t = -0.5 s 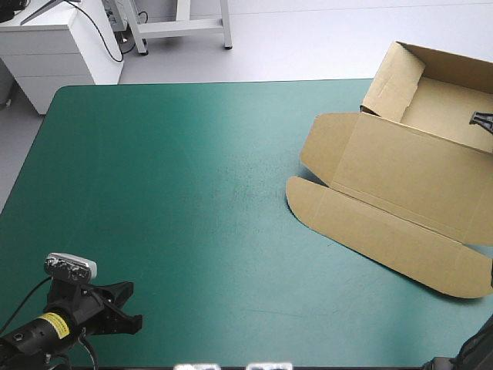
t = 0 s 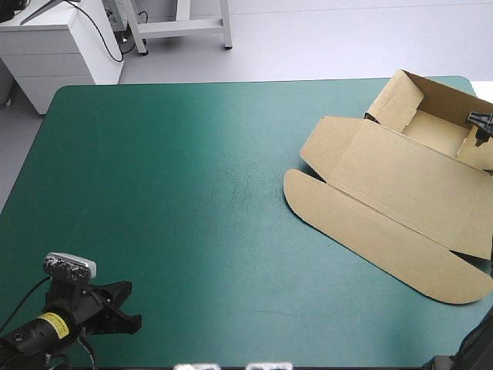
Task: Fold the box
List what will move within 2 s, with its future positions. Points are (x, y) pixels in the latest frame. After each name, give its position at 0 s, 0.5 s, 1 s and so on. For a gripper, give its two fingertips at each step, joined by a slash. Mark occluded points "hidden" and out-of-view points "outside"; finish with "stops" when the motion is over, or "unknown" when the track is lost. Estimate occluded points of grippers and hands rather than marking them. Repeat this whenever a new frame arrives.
left gripper: (130, 286)/(140, 322) (131, 280)/(142, 318) (127, 280)/(138, 323) (120, 283)/(130, 335) (113, 285)/(121, 347)
right gripper: (466, 121)/(477, 145) (352, 137)/(374, 126) (327, 183)/(353, 151) (363, 250)/(387, 207) (398, 317)/(421, 263)

